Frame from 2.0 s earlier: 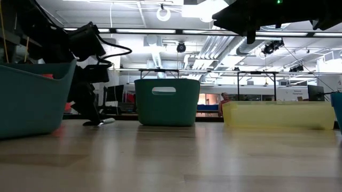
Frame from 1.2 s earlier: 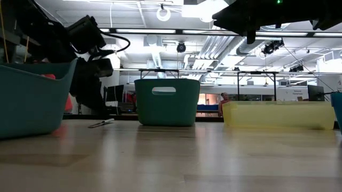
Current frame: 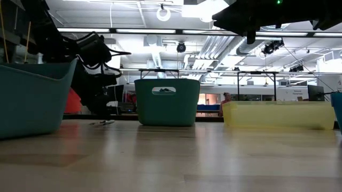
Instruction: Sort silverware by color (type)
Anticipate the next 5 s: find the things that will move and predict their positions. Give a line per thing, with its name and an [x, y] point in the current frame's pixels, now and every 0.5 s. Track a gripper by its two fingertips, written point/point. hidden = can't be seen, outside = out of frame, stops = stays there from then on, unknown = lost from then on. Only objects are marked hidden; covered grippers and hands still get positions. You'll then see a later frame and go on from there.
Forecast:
silver table knife: [103, 123] [106, 124] [107, 125] [101, 127] [99, 128] [99, 128] [100, 128] [105, 128] [107, 128] stops
robot's left gripper: [110, 117]/[110, 117] [110, 123]/[110, 123] [111, 124]/[111, 124] [115, 120]/[115, 120] [131, 113]/[131, 113] [115, 105]/[115, 105] [114, 124]/[114, 124] [119, 123]/[119, 123] [138, 117]/[138, 117] [133, 92]/[133, 92] [126, 103]/[128, 100]

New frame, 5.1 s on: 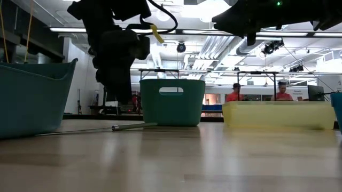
silver table knife: [108, 128] [108, 128] [106, 128] [104, 128] [107, 127] [117, 127] [143, 120] [147, 89] [133, 46] [118, 3] [113, 2]
robot's left gripper: [126, 103]/[129, 100] [126, 109]/[129, 108] [117, 124]/[119, 126] [113, 129]/[115, 131] [112, 130]/[113, 131] [114, 130]/[115, 131] [155, 119]/[156, 119] [165, 104]/[166, 103] [156, 49]/[156, 48] outside outside

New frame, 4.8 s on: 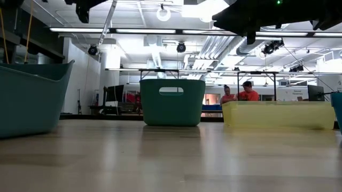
robot's left gripper: outside outside outside outside outside outside outside [96, 41]/[92, 42] [151, 19]/[151, 18] [132, 11]/[132, 11] [117, 3]/[117, 3]

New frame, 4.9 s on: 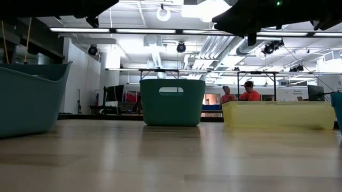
robot's left gripper: outside [118, 22]/[118, 22] [118, 24]/[118, 24] [118, 23]/[118, 23] [116, 23]/[116, 23] [105, 25]/[105, 25] [97, 24]/[97, 24] [93, 38]/[93, 38] [90, 43]/[90, 43] [88, 43]/[88, 43] [90, 47]/[90, 47]
robot's right gripper: [212, 20]/[214, 25] [215, 18]/[216, 23] [246, 19]/[245, 25] [243, 15]/[242, 21] [240, 21]/[239, 26] [240, 21]/[239, 27] [240, 21]/[239, 27] [240, 21]/[239, 26] [240, 21]/[239, 27] [240, 26]/[239, 31] [240, 25]/[239, 31]

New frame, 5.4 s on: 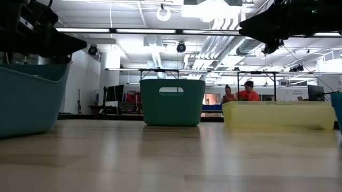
robot's right gripper: [240, 25]/[239, 31] [240, 25]/[239, 31] [244, 24]/[244, 25] [257, 31]/[257, 31] [262, 38]/[262, 38] [270, 40]/[270, 40] [271, 46]/[271, 46] stops

